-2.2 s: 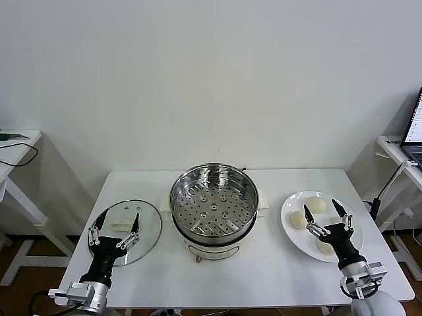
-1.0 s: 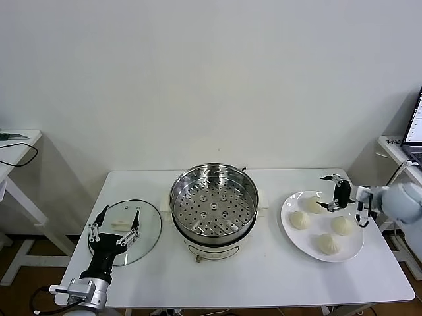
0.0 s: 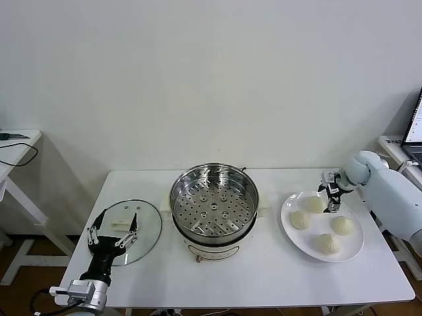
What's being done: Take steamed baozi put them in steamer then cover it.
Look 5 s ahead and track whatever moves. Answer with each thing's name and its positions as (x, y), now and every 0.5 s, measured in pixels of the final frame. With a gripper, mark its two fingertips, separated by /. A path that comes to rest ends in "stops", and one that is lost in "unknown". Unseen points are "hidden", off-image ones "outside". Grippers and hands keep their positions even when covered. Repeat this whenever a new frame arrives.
white baozi: (316, 205) (315, 205) (314, 205) (318, 198) (308, 171) (265, 159) (238, 169) (218, 182) (216, 184) (213, 186) (212, 186)
robot's left gripper: (104, 210)/(135, 214) (103, 211)/(135, 215) (104, 211)/(135, 215) (104, 211)/(136, 215) (103, 213)/(135, 217) (99, 213)/(132, 218) (101, 214)/(133, 219) (100, 216)/(131, 220) stops
robot's right gripper: (323, 193)/(327, 214) (319, 195)/(323, 215) (318, 198)/(322, 214) (321, 192)/(326, 208) (306, 162)/(319, 178) (254, 153)/(275, 161) (222, 174)/(243, 176) (212, 182)/(232, 183) (209, 183)/(228, 184) (207, 181)/(231, 184) (237, 160)/(260, 172)

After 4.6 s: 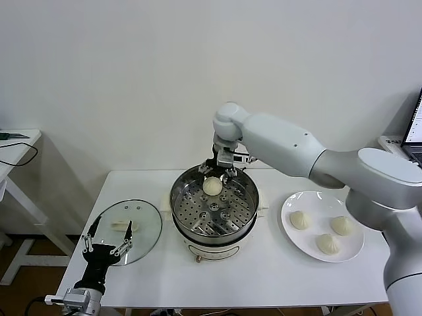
white baozi: (300, 220) (300, 220) (300, 220) (300, 220) (300, 220) (300, 220) (299, 220) (303, 214) (307, 207) (295, 189) (255, 186)
robot's right gripper: (208, 178)/(232, 182) (250, 160)/(272, 175) (297, 184)/(312, 206) (307, 199)/(317, 221) (305, 208)/(312, 229) (301, 210)/(307, 231) (302, 213)/(307, 231) (303, 212)/(308, 230) (310, 200)/(315, 218) (297, 178)/(303, 198) (255, 175)/(261, 196)

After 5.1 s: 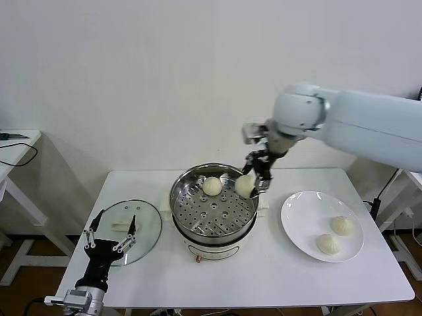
white baozi: (246, 186) (214, 196) (193, 202) (188, 204) stops
white baozi: (328, 244) (328, 244) (328, 244) (328, 244) (328, 244) (328, 244) (328, 244) (328, 244) (327, 244) (327, 244) (307, 224)
robot's left gripper: (101, 211)/(134, 217) (99, 212)/(132, 217) (101, 213)/(134, 218) (100, 213)/(133, 218) (104, 214)/(136, 219) (104, 216)/(137, 221) (106, 215)/(139, 221) stops
robot's right gripper: (247, 177)/(253, 199) (213, 187)/(218, 207) (195, 193)/(200, 211) (190, 188)/(195, 211) (238, 172)/(244, 195) (304, 196)/(315, 220) (328, 221)/(340, 245) (332, 231)/(342, 255) (329, 233)/(338, 257) (327, 236)/(334, 255) (329, 224)/(336, 243)

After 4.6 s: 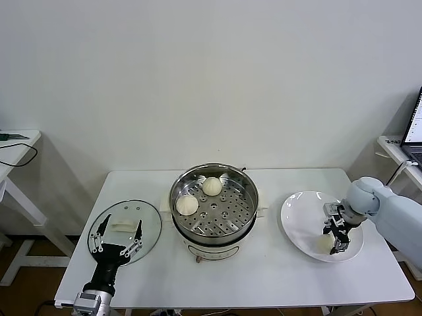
white baozi: (326, 244) (302, 219) (277, 194) (252, 169) (228, 195) (219, 213) (215, 217) (211, 222) stops
robot's right gripper: (328, 237)/(334, 255) (327, 215)/(334, 234) (293, 162)/(306, 180) (244, 165)/(265, 174) (221, 195)/(243, 197) (211, 213)/(234, 212) (208, 222)/(230, 220) (202, 225)/(224, 223) (206, 206)/(234, 208) (273, 186)/(295, 204) (318, 197)/(331, 219)

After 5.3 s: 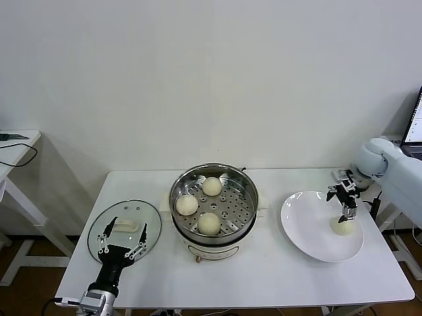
white baozi: (342, 225) (342, 225) (342, 225) (342, 225) (334, 210) (327, 195) (306, 184) (263, 180) (241, 192) (236, 200) (236, 203)
robot's left gripper: (115, 218)/(145, 225) (115, 218)/(146, 225) (116, 219)/(146, 226) (116, 220)/(146, 227) (116, 219)/(146, 226) (116, 217)/(147, 225) (115, 215)/(145, 223) (111, 213)/(142, 221) (108, 213)/(139, 220) stops
robot's right gripper: (332, 202)/(343, 224) (342, 212)/(352, 233) (342, 215)/(351, 236) (342, 217)/(350, 237) (344, 218)/(351, 236) (341, 198)/(348, 217) (306, 170)/(314, 190) (263, 172)/(272, 192) (241, 184)/(250, 203) (238, 192)/(246, 210) (237, 194)/(244, 212)

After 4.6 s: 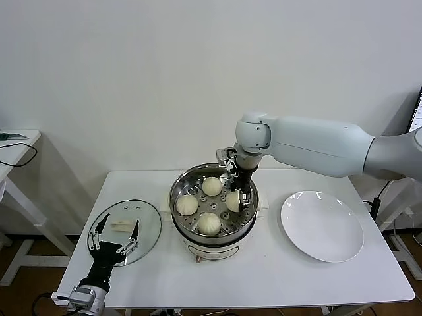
robot's left gripper: (107, 215)/(138, 222) (107, 215)/(138, 222) (108, 216)/(139, 223) (105, 209)/(137, 217) (107, 203)/(139, 210) (104, 204)/(136, 210) (101, 214)/(130, 225) (114, 231)/(126, 246) (116, 229)/(123, 243) (117, 219)/(123, 234) (119, 211)/(125, 225)
robot's right gripper: (237, 193)/(245, 211) (236, 194)/(243, 212) (238, 183)/(246, 204) (246, 155)/(249, 179) (266, 120)/(251, 141) (313, 144)/(286, 151) (332, 187)/(305, 186) (334, 201)/(307, 197) (330, 204)/(303, 200) (328, 206)/(301, 202) (326, 207)/(299, 203)

